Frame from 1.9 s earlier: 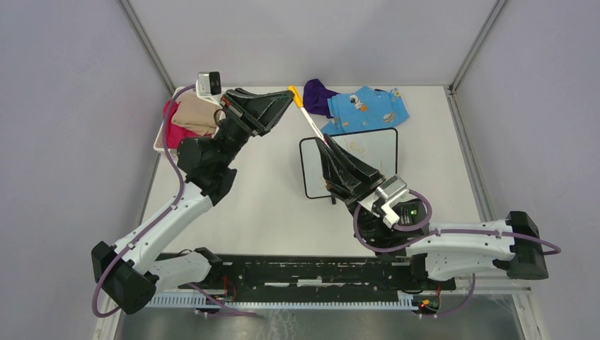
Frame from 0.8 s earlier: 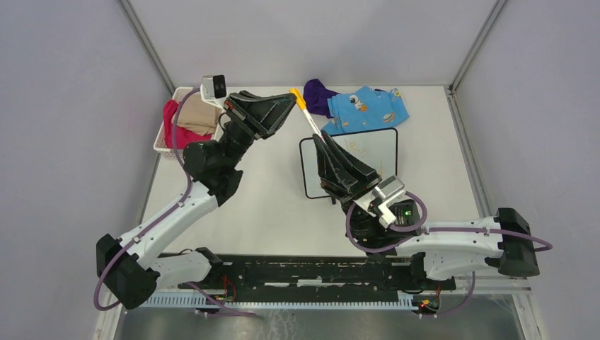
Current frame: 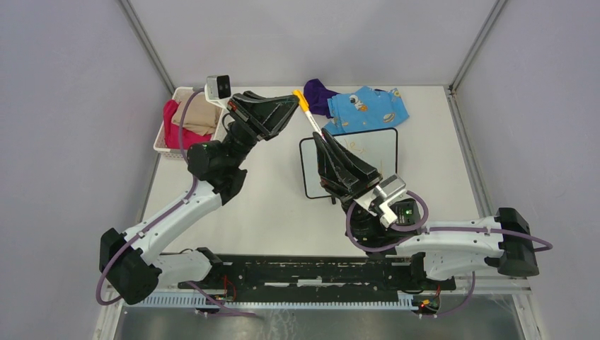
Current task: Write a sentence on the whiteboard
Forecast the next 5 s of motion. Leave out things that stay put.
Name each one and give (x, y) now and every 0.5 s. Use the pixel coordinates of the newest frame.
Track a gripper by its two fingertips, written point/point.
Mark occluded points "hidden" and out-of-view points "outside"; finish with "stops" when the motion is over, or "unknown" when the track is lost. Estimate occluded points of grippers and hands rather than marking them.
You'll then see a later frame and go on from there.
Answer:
robot's left gripper: (301, 97)/(300, 97) (312, 103)/(304, 106) (307, 96)/(297, 102) (310, 87)/(304, 93) (310, 89)/(305, 93) (309, 92)/(307, 93) (310, 93)/(308, 94) (309, 94)/(308, 94) stops

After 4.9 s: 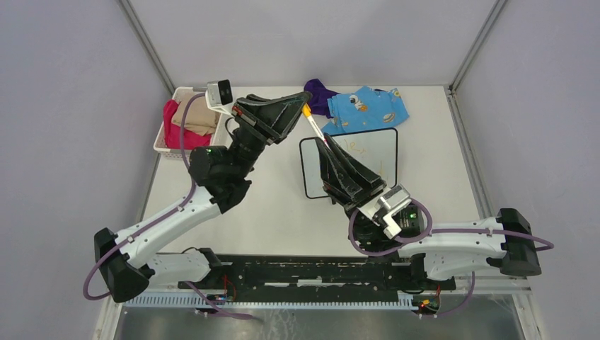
robot's left gripper: (313, 97)/(311, 97) (341, 132)/(335, 138) (321, 117)/(318, 125) (311, 101)/(307, 107) (309, 107)/(308, 108) (317, 107)/(314, 109) (323, 122)/(319, 128) (327, 122)/(322, 126) (324, 119)/(317, 124) (315, 112)/(309, 115) (313, 112)/(310, 114)

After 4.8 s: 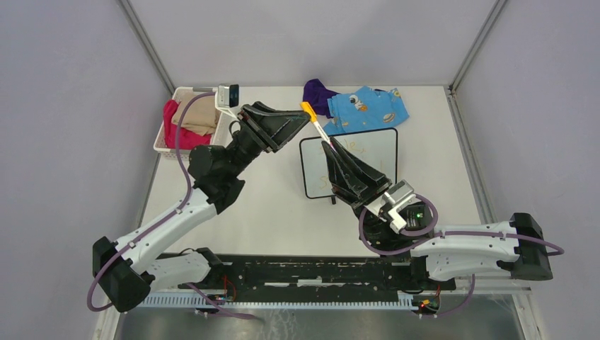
white marker with orange cap: (324, 135) (322, 134) (320, 133) (318, 133) (317, 134) (316, 134) (315, 135) (315, 135) (296, 128) (266, 149) (262, 173)
robot's left gripper: (312, 111)/(309, 113) (313, 115)/(313, 115) (312, 115)/(312, 115) (312, 118)/(306, 121) (316, 117)/(309, 121) (315, 120)/(311, 122) (314, 120)/(310, 122) (312, 122)/(312, 122) (299, 115)/(299, 115) (259, 138)/(259, 138) (266, 164)/(266, 164)
robot's right gripper: (326, 140)/(329, 138) (326, 140)/(330, 137) (324, 137)/(328, 135) (322, 137)/(326, 135) (322, 137)/(325, 135) (315, 140)/(318, 138) (318, 138)/(321, 136) (314, 141)/(322, 136) (326, 164)/(355, 140) (351, 175)/(380, 161) (333, 191)/(361, 172)

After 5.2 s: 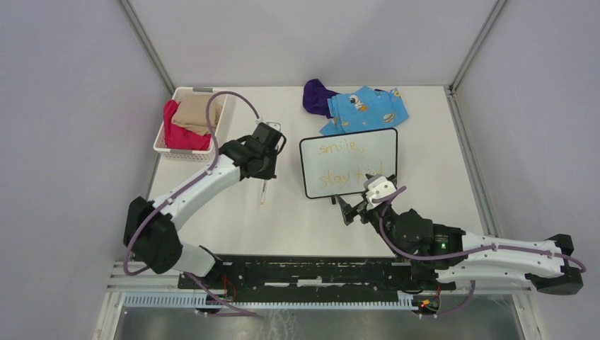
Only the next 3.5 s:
robot's left gripper: (267, 174)/(267, 174) (266, 178)/(266, 178) (266, 183)/(266, 183) (266, 184)/(266, 184) (265, 183)/(270, 183) (262, 181)/(273, 181) (255, 134)/(275, 133) (257, 115)/(284, 115)
robot's right gripper: (336, 194)/(364, 175) (338, 198)/(366, 180) (339, 198)/(366, 179) (339, 197)/(366, 179) (339, 197)/(367, 179) (339, 197)/(367, 179) (344, 186)/(374, 171) (367, 152)/(401, 148)

